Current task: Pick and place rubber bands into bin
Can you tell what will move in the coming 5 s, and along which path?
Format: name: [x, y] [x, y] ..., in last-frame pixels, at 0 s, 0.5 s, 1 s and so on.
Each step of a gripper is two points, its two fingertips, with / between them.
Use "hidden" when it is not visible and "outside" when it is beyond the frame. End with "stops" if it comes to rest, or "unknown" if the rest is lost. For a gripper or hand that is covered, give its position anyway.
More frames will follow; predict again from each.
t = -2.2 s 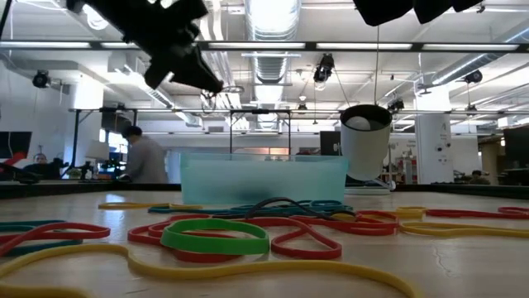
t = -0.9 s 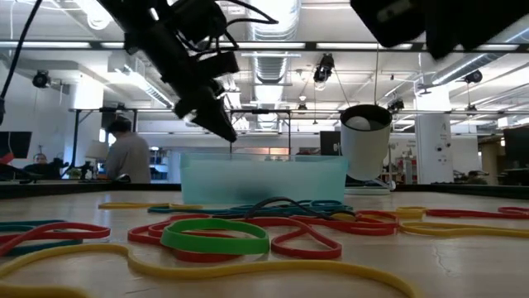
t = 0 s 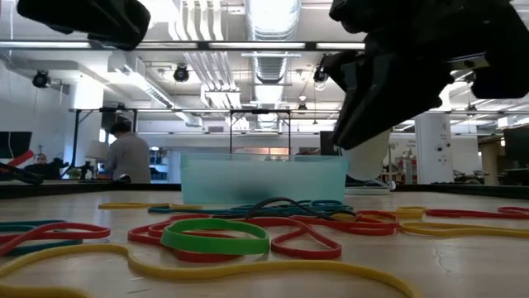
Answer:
teal rubber band: [281, 209] [281, 209] [281, 209] [281, 209] [281, 209] [281, 209] [281, 209] [281, 209] [280, 199] [275, 171] [251, 118]
robot's right gripper: [345, 146]/[339, 144] [331, 159]/[325, 157] [316, 196]/[310, 194] [314, 197]/[309, 195] [315, 201]/[310, 199] [317, 204]/[312, 203] [319, 207]/[314, 205] [321, 212]/[321, 212] [304, 187]/[304, 187] [276, 126]/[276, 126] [247, 61]/[247, 61]

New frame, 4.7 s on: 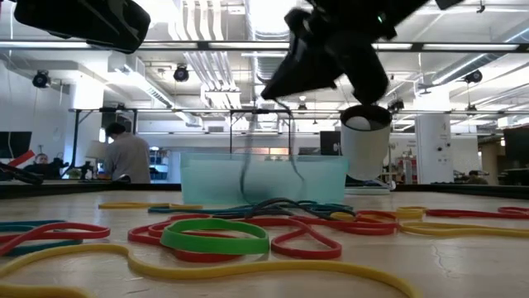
teal rubber band: [272, 156] [237, 93] hidden hidden hidden hidden hidden hidden hidden hidden hidden
robot's left gripper: [136, 44]/[119, 38] [135, 46]/[119, 40] [135, 46]/[118, 41] [135, 56]/[119, 51] [135, 72]/[118, 69] [120, 146]/[102, 145] [93, 192]/[65, 190] [79, 217]/[43, 219] [81, 213]/[44, 216] [85, 215]/[47, 221] [87, 238]/[47, 247]
robot's right gripper: [264, 98]/[264, 98] [242, 58]/[242, 58] [263, 111]/[263, 111] [266, 120]/[267, 120] [274, 127]/[273, 127] [314, 124]/[305, 126] [359, 128]/[347, 130] [359, 128]/[348, 130] [358, 126]/[346, 129] [358, 126]/[347, 129] [354, 123]/[344, 126]

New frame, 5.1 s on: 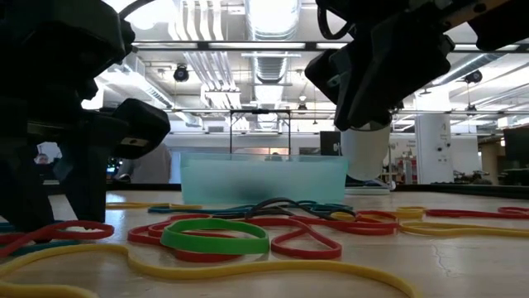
red rubber band: [53, 236] [52, 230] [52, 234] [52, 239] [52, 240] [48, 245] [50, 238] [93, 191] [144, 134] [208, 78] [226, 103]
teal rubber band: [34, 238] [35, 238] [35, 238] [35, 238] [35, 238] [34, 238] [36, 237] [49, 233] [60, 229] stops
robot's left gripper: [87, 237]/[47, 246] [90, 225]/[45, 233] [103, 201]/[57, 208] [107, 192]/[62, 197] [84, 220]/[33, 227] [73, 247]/[19, 258] [60, 251]/[59, 251] [123, 158]/[123, 158] [186, 53]/[186, 53] [222, 40]/[222, 40] [234, 86]/[234, 86]
robot's right gripper: [354, 124]/[344, 127] [354, 125]/[345, 127] [353, 124]/[344, 127] [354, 126]/[345, 129] [354, 126]/[345, 129] [354, 127]/[345, 129] [359, 136]/[350, 138] [360, 139]/[352, 141] [361, 140]/[352, 142] stops

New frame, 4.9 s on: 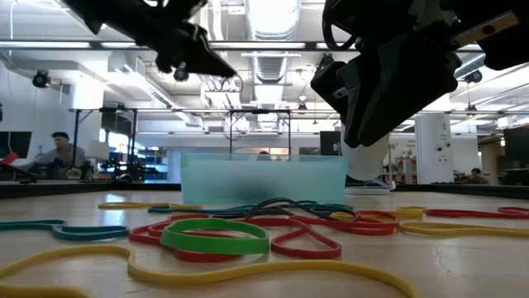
red rubber band: [222, 93] [237, 132] hidden hidden hidden hidden hidden hidden hidden hidden hidden
dark navy rubber band: [288, 210] [288, 210] [288, 210] [288, 210] [288, 210] [288, 210] [288, 210] [288, 210] [288, 210] [287, 208] [282, 168]
robot's left gripper: [233, 71]/[233, 71] [240, 111]/[240, 111] [239, 116]/[239, 118] [222, 68]/[219, 68] [164, 11]/[149, 8] [165, 10]/[150, 7] [164, 13]/[149, 10] [164, 14]/[149, 12] stops
robot's right gripper: [363, 142]/[354, 144] [365, 146]/[356, 147] [365, 146]/[356, 147] [376, 162]/[368, 163] [328, 128]/[320, 130] [320, 148]/[312, 149] [299, 176]/[289, 176] [298, 197]/[276, 195] [295, 212]/[279, 208] [287, 209]/[285, 208] [286, 144]/[286, 144]

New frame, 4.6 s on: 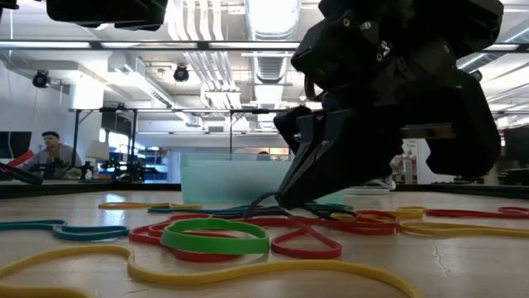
dark navy rubber band: [287, 208] [280, 153] [274, 98] [274, 97] [280, 130] hidden hidden hidden hidden hidden hidden
robot's left gripper: [163, 15]/[148, 13] [163, 17]/[148, 14] [163, 17]/[148, 14] [162, 20]/[147, 17] [162, 20]/[147, 17] [162, 20]/[147, 18] [143, 94]/[130, 93] [170, 143]/[159, 147] [182, 183]/[173, 190] [182, 188]/[172, 194] [181, 189]/[171, 196]
robot's right gripper: [283, 203]/[283, 203] [287, 115]/[286, 115] [273, 50]/[273, 50] [266, 53]/[266, 53] [276, 89]/[276, 89] [283, 101]/[285, 103] [285, 83]/[281, 89] [341, 31]/[320, 41] outside/[344, 4] stops

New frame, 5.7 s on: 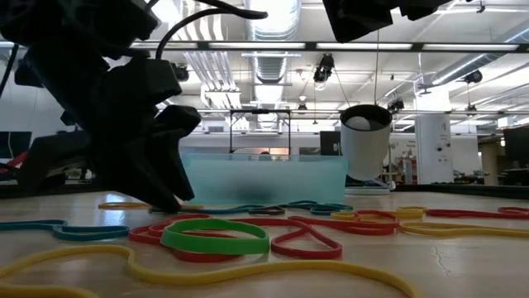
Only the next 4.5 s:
robot's left gripper: [189, 202]/[179, 210] [194, 205]/[186, 209] [184, 211]/[175, 214] [193, 205]/[183, 209] [186, 207]/[181, 210] [186, 202]/[186, 202] [188, 156]/[188, 156] [181, 185]/[178, 186] [186, 208]/[179, 214] [179, 214]/[170, 218]
robot's right gripper: outside/[347, 9] [371, 1]/[349, 13] [371, 3]/[351, 13] [370, 4]/[351, 14] [370, 5]/[352, 14] [369, 6]/[353, 14] [370, 8]/[354, 16] stops

